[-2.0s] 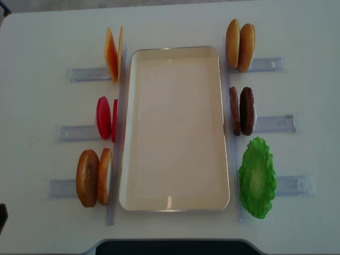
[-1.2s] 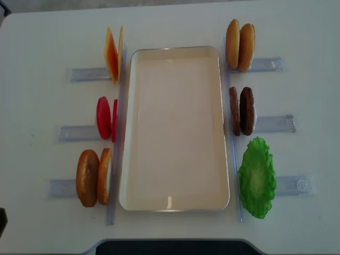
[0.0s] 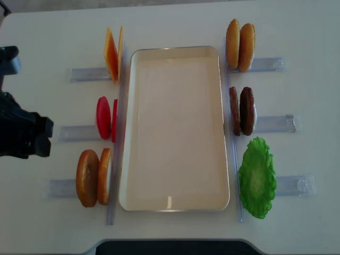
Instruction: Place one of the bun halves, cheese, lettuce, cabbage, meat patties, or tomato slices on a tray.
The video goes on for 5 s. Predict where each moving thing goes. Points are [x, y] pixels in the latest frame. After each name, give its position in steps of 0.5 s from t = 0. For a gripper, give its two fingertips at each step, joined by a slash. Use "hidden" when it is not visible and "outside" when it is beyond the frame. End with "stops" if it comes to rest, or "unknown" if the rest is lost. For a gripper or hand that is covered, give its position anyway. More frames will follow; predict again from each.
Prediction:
bun half with white cut face: [105, 176] [105, 176] [105, 176] [105, 176] [105, 176] [105, 176] [105, 176] [104, 178] [100, 177] [98, 157] [95, 131]
black robot gripper: [47, 151]/[29, 153] [57, 139]/[38, 142] [85, 142]/[64, 145] [106, 155]/[84, 156] [108, 159]/[86, 161] [113, 167]/[89, 167] [119, 177]/[93, 174] [115, 179]/[95, 176] [103, 178]/[95, 176] [99, 158]/[91, 157] [96, 134]/[89, 134]

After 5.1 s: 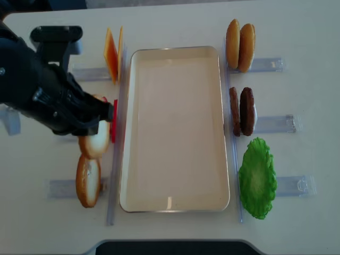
bun half with white cut face: [95, 127] [157, 99] [183, 103] [174, 133] [174, 157] [173, 143] [174, 134] [175, 139] [177, 145] [177, 149] [176, 149]
black robot gripper: [96, 130]/[89, 131] [158, 99]/[151, 103] [183, 103]/[176, 105] [173, 133]/[169, 135] [174, 157]/[170, 158] [174, 142]/[169, 144] [174, 132]/[169, 135] [176, 138]/[172, 141] [179, 143]/[174, 147] [181, 145]/[174, 152] [182, 142]/[170, 155]

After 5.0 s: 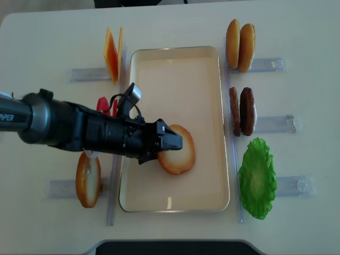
bun half with white cut face: [176, 149] [176, 151] [175, 155] [173, 158] stops
black robot gripper: [182, 142]/[170, 155] [179, 143]/[166, 156] [170, 146]/[156, 157] [151, 149]/[132, 158] [101, 165]/[84, 168] [68, 173]/[52, 175] [60, 168]/[45, 171] [43, 163]/[27, 167] [24, 162]/[7, 167] outside outside

